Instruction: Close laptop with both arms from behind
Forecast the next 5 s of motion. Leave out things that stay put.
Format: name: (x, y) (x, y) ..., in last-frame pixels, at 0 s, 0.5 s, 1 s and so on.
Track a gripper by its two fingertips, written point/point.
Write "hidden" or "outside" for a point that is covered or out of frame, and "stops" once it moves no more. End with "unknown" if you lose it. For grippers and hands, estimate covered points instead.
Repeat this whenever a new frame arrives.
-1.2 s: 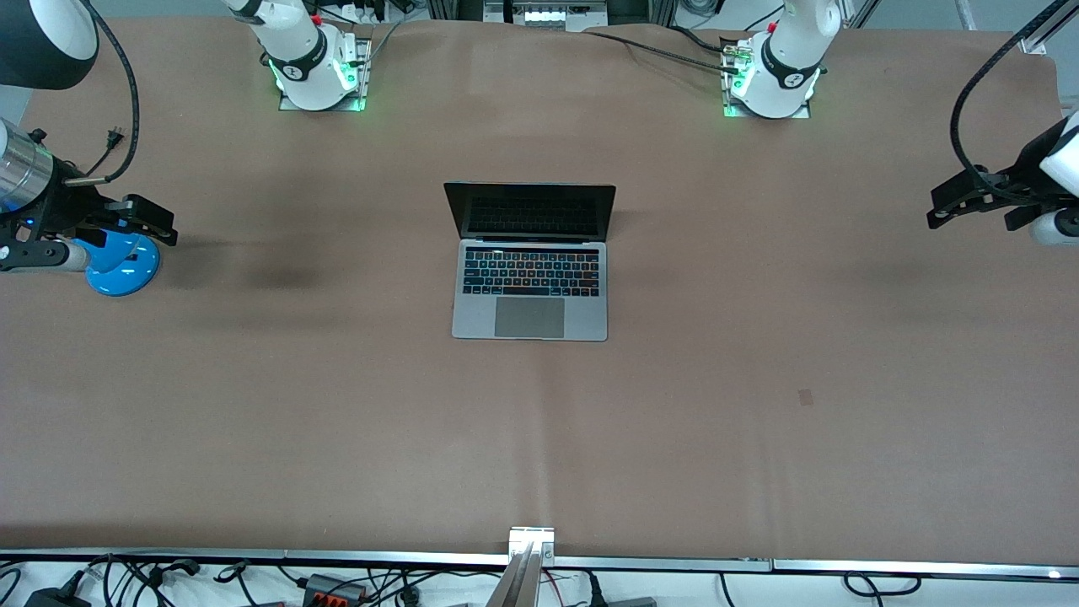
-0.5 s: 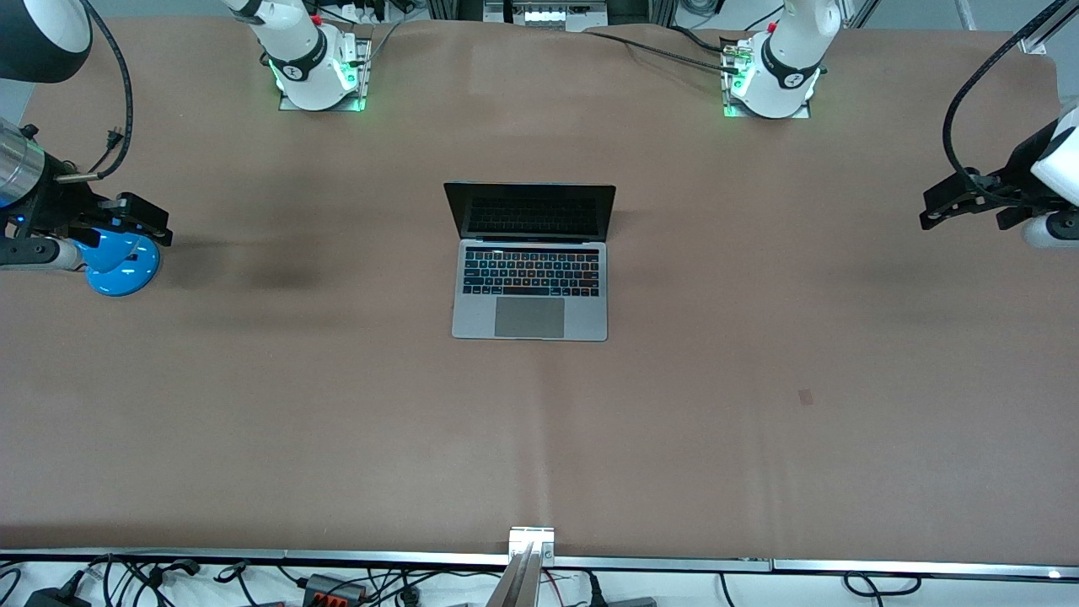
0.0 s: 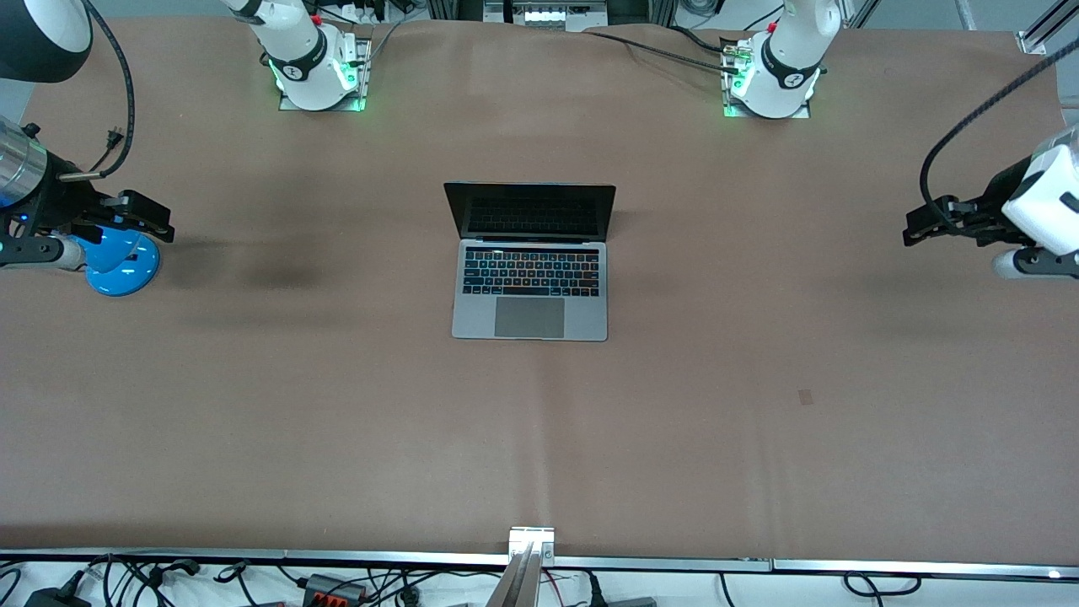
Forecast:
robot's left gripper: (907, 240)/(975, 241) (899, 248)/(938, 249) (871, 184)/(872, 184) (773, 118)/(774, 118) (683, 84)/(684, 84) (624, 101)/(625, 102) (605, 131)/(606, 131) (598, 159)/(599, 159) (597, 179)/(597, 180) (605, 206)/(606, 206) (603, 234)/(603, 234)
robot's right gripper: (103, 237)/(169, 236) (113, 227)/(161, 226) (160, 216)/(161, 216) (271, 206)/(272, 206) (380, 185)/(381, 185) (421, 162)/(421, 162) (447, 141)/(448, 141) (456, 169)/(457, 169) (460, 187)/(461, 187) (464, 214)/(464, 214) (450, 246)/(450, 246)

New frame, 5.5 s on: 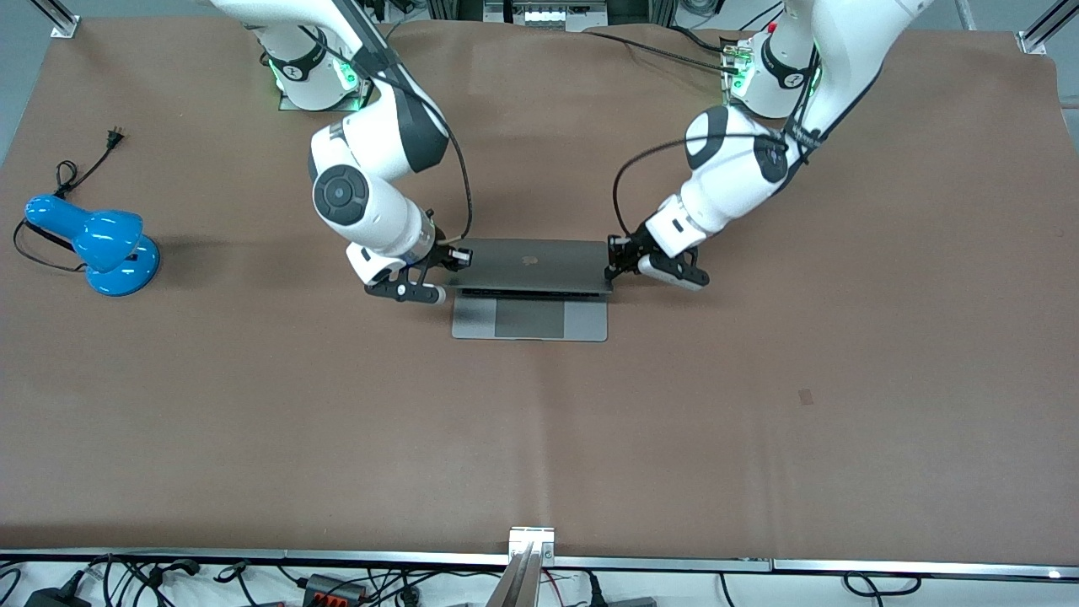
robot's left gripper: (605, 277)/(605, 277) (596, 294)/(597, 294) (599, 306)/(600, 306) (598, 311)/(599, 311) (597, 312)/(597, 312) (601, 317)/(601, 317) (677, 295)/(678, 296) (774, 263)/(806, 273) (868, 221)/(935, 235) (936, 224)/(1009, 222) (920, 207)/(993, 206)
robot's right gripper: (453, 268)/(453, 268) (449, 295)/(450, 295) (456, 310)/(456, 310) (461, 320)/(461, 320) (464, 330)/(464, 330) (410, 332)/(411, 332) (310, 305)/(310, 305) (182, 272)/(183, 272) (145, 236)/(157, 235) (90, 222)/(148, 220) (72, 213)/(138, 211)

